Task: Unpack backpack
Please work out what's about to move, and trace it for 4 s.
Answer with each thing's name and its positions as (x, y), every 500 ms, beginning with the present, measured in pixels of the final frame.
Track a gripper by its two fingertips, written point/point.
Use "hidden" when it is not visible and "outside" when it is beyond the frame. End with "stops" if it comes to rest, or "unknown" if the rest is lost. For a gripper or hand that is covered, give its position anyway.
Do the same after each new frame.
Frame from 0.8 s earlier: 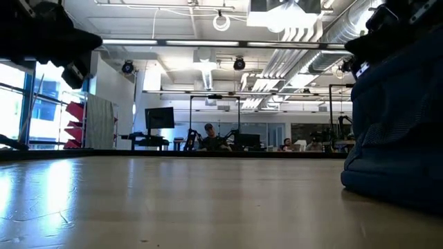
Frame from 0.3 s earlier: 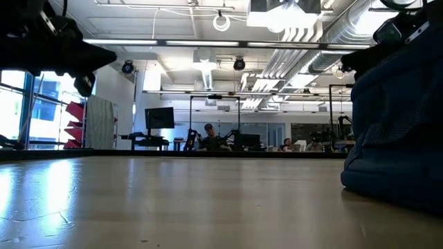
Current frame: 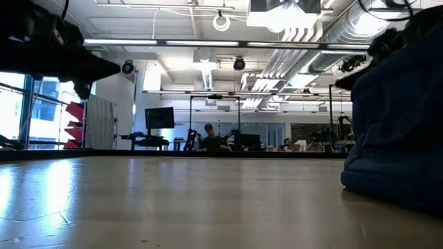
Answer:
left gripper: (121, 68)/(86, 100) (120, 74)/(82, 107) (118, 66)/(83, 102) (116, 61)/(84, 100) (116, 61)/(84, 100) (116, 61)/(86, 96) (115, 61)/(88, 91) (109, 56)/(89, 85) (104, 52)/(90, 79)
right gripper: (335, 84)/(367, 109) (337, 91)/(369, 116) (350, 66)/(373, 100) (356, 53)/(375, 91) (352, 56)/(374, 91) stops

